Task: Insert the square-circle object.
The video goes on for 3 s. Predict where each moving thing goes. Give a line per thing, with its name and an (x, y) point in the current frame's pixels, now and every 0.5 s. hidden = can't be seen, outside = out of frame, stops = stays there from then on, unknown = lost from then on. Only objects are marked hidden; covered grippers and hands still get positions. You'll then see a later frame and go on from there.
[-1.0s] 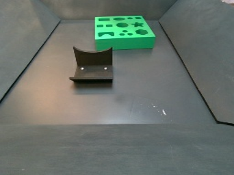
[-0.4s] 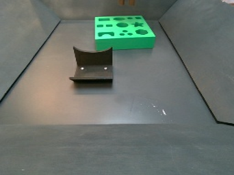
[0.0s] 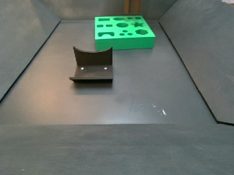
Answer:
brown square-circle peg: (132, 5) (135, 7) (136, 7) (134, 7) (134, 7) (135, 8) (136, 10)

